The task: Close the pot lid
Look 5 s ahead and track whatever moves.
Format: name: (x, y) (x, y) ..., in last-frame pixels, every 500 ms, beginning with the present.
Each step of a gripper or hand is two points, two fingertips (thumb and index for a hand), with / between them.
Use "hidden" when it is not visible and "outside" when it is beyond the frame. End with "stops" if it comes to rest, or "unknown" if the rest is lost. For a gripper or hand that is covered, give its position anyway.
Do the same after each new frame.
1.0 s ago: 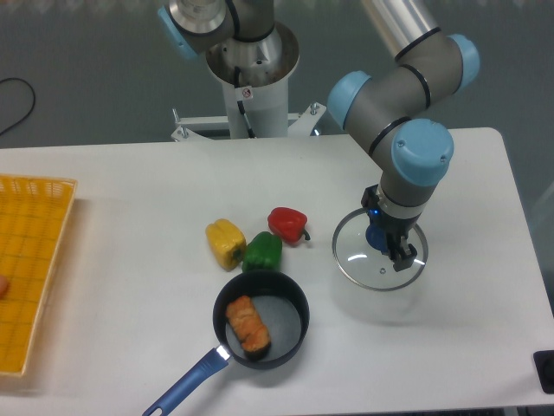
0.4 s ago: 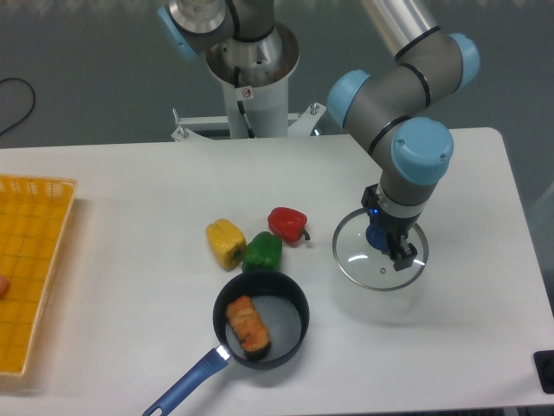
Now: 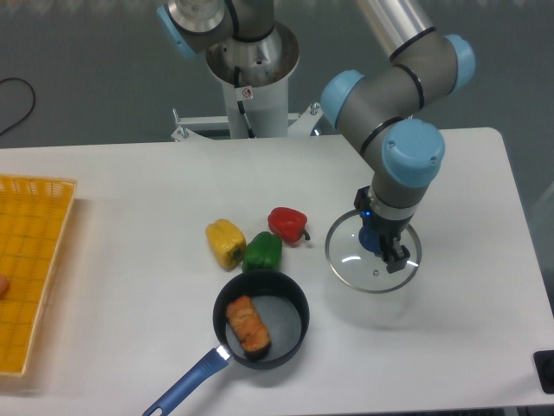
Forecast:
glass lid with blue knob: (373, 251) (349, 259) (321, 268) (293, 278) (280, 283) (270, 288) (263, 301) (259, 309) stops
gripper: (381, 256)/(369, 232) (357, 264)/(345, 240) (323, 276)/(310, 252) (302, 284)/(287, 260) (285, 281)/(270, 259) (279, 292)/(264, 269) (272, 304)/(255, 282) (267, 313)/(250, 291) stops

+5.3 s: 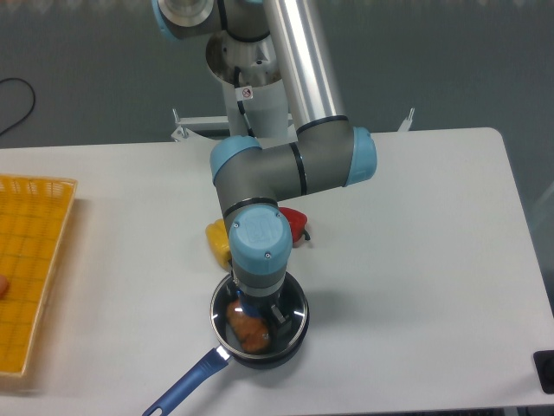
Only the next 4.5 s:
glass lid with blue knob: (259, 313) (260, 313) (261, 314) (259, 312) (258, 311) (258, 311) (258, 311) (258, 311) (258, 311) (213, 326)
dark pot with blue handle: (254, 327) (254, 327) (254, 327) (254, 327) (254, 327) (254, 327) (254, 327) (254, 327) (254, 327) (208, 340)
orange piece of food: (248, 326) (248, 326) (248, 326) (248, 326) (248, 326) (248, 326) (248, 326) (248, 326) (248, 326) (204, 340)
human hand on the left: outside outside outside outside outside outside outside outside (161, 413)/(159, 374) (127, 414)/(121, 387)
gripper: (267, 317)/(250, 295) (269, 317)/(252, 295) (269, 320)/(252, 297) (271, 324)/(251, 297) (274, 329)/(247, 291) (271, 317)/(243, 278) (292, 278)/(264, 240) (330, 262)/(302, 223) (388, 236)/(369, 194) (433, 218)/(416, 176)

